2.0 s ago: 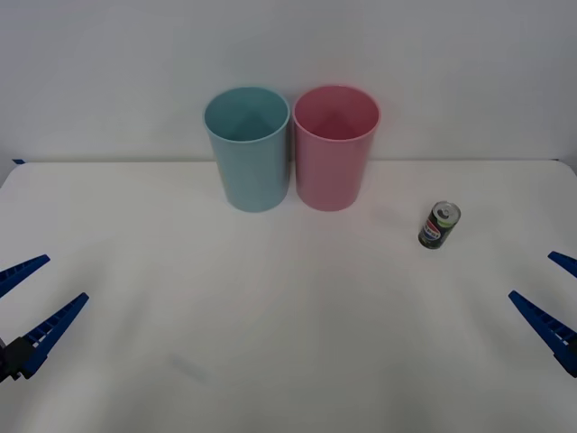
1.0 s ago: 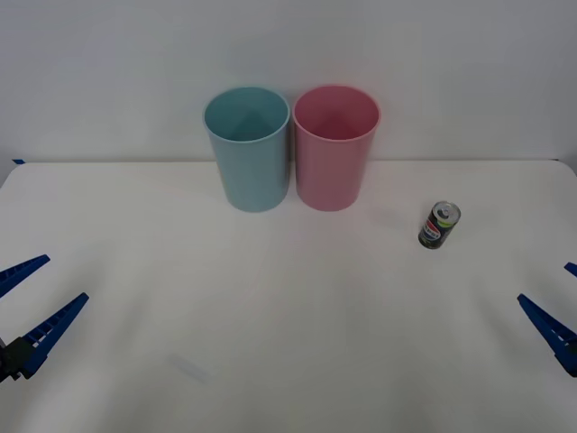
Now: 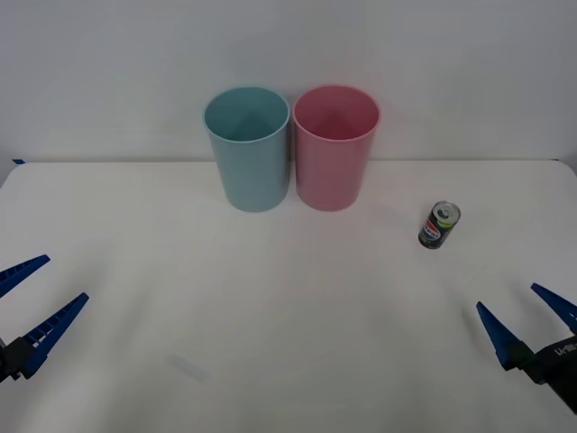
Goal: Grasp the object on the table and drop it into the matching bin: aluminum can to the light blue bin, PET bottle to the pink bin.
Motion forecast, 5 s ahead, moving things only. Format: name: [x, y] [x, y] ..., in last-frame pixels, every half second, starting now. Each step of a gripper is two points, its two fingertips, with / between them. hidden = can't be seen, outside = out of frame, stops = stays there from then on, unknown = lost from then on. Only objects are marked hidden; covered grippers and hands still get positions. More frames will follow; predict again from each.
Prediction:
black Pepsi can: [439, 226] [439, 226] [439, 226] [439, 226] [439, 226] [439, 226] [437, 226] [434, 221] [434, 220] [431, 214] [425, 186]
robot's right gripper: [484, 306]/[534, 290] [455, 288]/[503, 275] [442, 271]/[488, 260] [428, 254]/[472, 244] [414, 237]/[458, 228] [405, 225]/[448, 217] [414, 222]/[437, 217] [423, 217]/[426, 217] [424, 215]/[427, 214] [418, 209]/[421, 208] [408, 181]/[411, 179]

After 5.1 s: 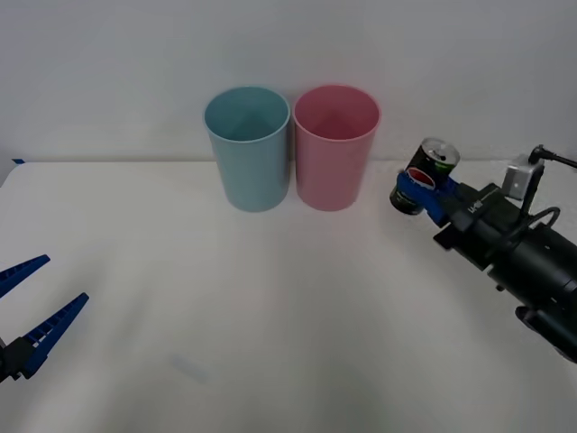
black Pepsi can: [424, 177] [392, 136] [344, 100] [294, 76] [259, 66] [244, 61] hidden hidden hidden hidden hidden
robot's right gripper: [405, 170]/[407, 168] [373, 133]/[376, 130] [328, 97]/[330, 95] [276, 74]/[278, 72] [241, 60]/[244, 58] [231, 60]/[235, 58] [217, 66]/[251, 52] [219, 76]/[267, 54] [262, 127]/[306, 96] [325, 177]/[365, 135] [389, 228]/[424, 178]

